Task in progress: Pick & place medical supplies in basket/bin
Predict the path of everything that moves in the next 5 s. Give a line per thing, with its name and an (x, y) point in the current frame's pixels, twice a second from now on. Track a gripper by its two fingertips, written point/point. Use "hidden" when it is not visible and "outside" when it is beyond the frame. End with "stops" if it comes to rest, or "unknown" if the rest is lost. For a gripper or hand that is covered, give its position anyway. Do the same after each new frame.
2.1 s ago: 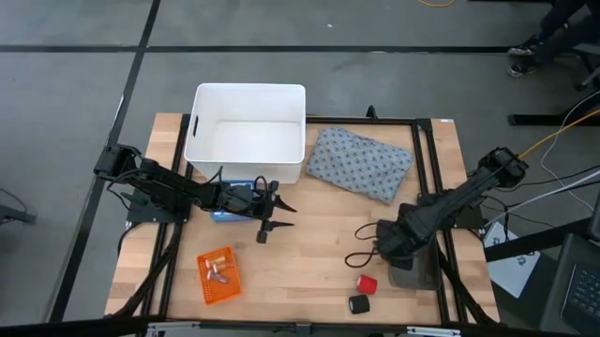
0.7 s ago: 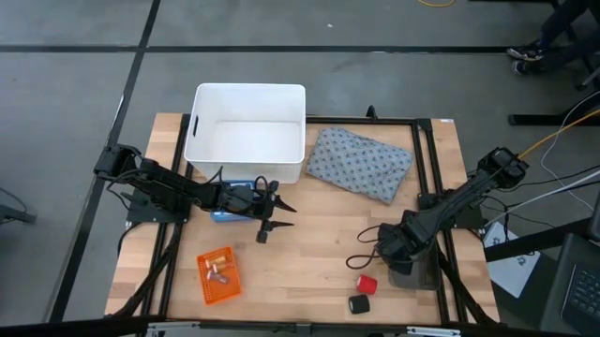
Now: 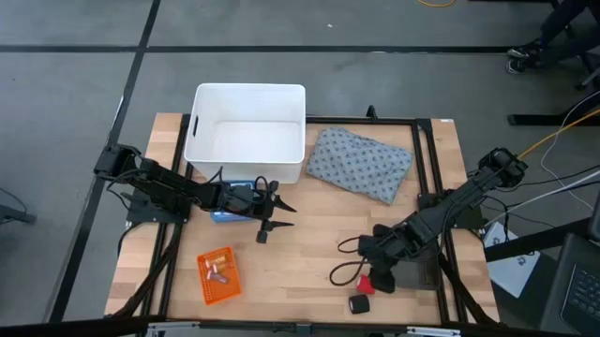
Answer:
red bandage roll: (367, 285) (367, 285) (367, 285) (367, 284) (367, 283) (366, 280) (364, 273) (361, 265) (361, 256) hidden hidden
robot's right gripper: (368, 278)/(370, 260) (369, 288)/(371, 272) (365, 291)/(367, 275) (366, 291)/(367, 276) (370, 282)/(370, 269) (365, 274)/(364, 262) (362, 269)/(361, 257) (362, 269)/(361, 257) (357, 260)/(354, 247) (383, 254)/(384, 239) (408, 249)/(412, 236)

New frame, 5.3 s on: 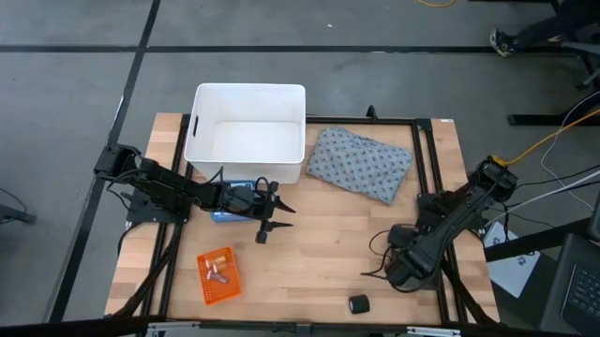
robot's right gripper: (417, 247)/(424, 230) (412, 251)/(422, 230) (389, 244)/(399, 223) (373, 252)/(383, 231) (355, 290)/(357, 266) (357, 310)/(358, 286) (359, 314)/(361, 291) (361, 312)/(361, 292) (359, 306)/(359, 292) (361, 303)/(361, 290) (363, 282)/(363, 268)

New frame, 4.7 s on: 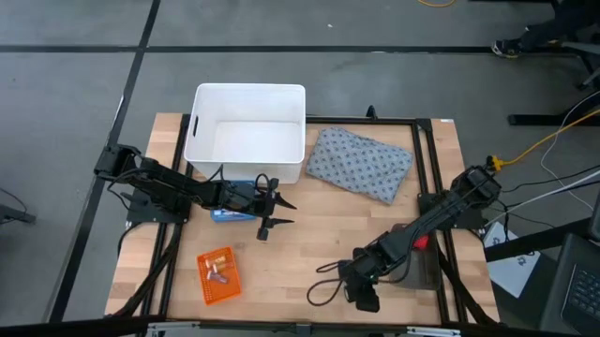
black bandage roll: (355, 293) hidden hidden hidden (407, 278) stops
robot's left gripper: (297, 209)/(294, 221) (296, 209)/(294, 221) (296, 210)/(294, 221) (296, 210)/(294, 222) (296, 210)/(294, 221) (303, 223)/(301, 235) (323, 210)/(323, 223) (347, 193)/(343, 207) (349, 177)/(343, 189) (345, 169)/(339, 181) (340, 172)/(335, 186)
robot's right gripper: (357, 299)/(356, 286) (377, 265)/(380, 252) (399, 259)/(405, 247) (413, 260)/(422, 248) (409, 262)/(424, 245) (380, 263)/(391, 243) (374, 255)/(383, 233) stops

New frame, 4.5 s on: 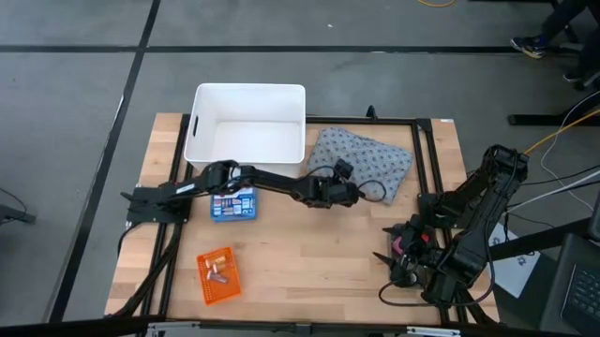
folded blue patterned gown: (359, 165) (359, 165) (359, 165) (359, 165) (360, 164) (361, 162) (362, 161) (364, 157) (368, 158) (372, 157) (369, 149)
robot's left gripper: (345, 169)/(339, 181) (340, 172)/(335, 186) (338, 172)/(332, 185) (335, 168)/(329, 181) (337, 161)/(333, 174) (335, 154)/(330, 167) (336, 153)/(331, 165) (331, 151)/(331, 152) (340, 156)/(340, 156) (354, 141)/(354, 141) (351, 127)/(351, 127)

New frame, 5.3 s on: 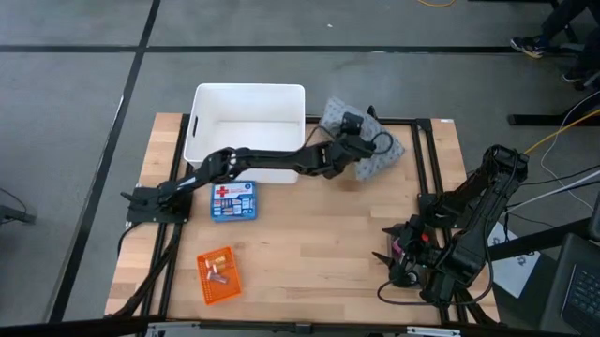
folded blue patterned gown: (362, 139) (355, 111) (308, 95) (267, 89) (251, 124) (249, 139) (256, 134) (258, 136) stops
robot's left gripper: (349, 113)/(349, 113) (334, 79)/(334, 79) (276, 46)/(276, 46) (221, 45)/(221, 45) (224, 87)/(224, 87) (225, 104)/(225, 104) (234, 96)/(234, 96) (236, 104)/(236, 105) (247, 126)/(247, 126) (263, 116)/(266, 121) (252, 107)/(257, 118)

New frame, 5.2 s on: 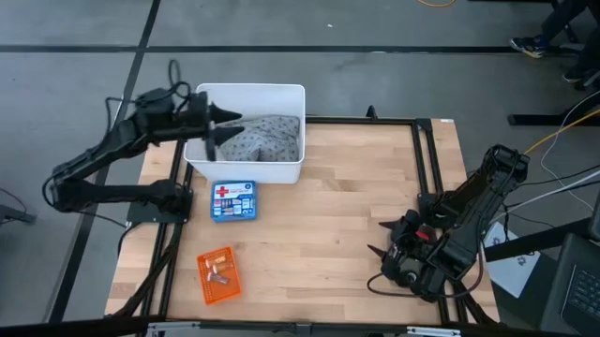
robot's left gripper: (240, 111)/(243, 122) (230, 132)/(230, 144) (235, 174)/(228, 185) (227, 194)/(218, 206) (220, 206)/(212, 218) (216, 206)/(208, 219) (228, 210)/(222, 222) (230, 209)/(225, 221) (233, 202)/(230, 214) (232, 213)/(227, 224) (233, 207)/(229, 219)
robot's right gripper: (368, 245)/(379, 224) (367, 247)/(377, 224) (362, 280)/(363, 251) (392, 323)/(372, 293) (429, 329)/(399, 307) (419, 282)/(396, 259) (423, 272)/(401, 251) (431, 271)/(406, 255) (412, 260)/(393, 241) (405, 252)/(389, 232) (391, 235)/(381, 213)

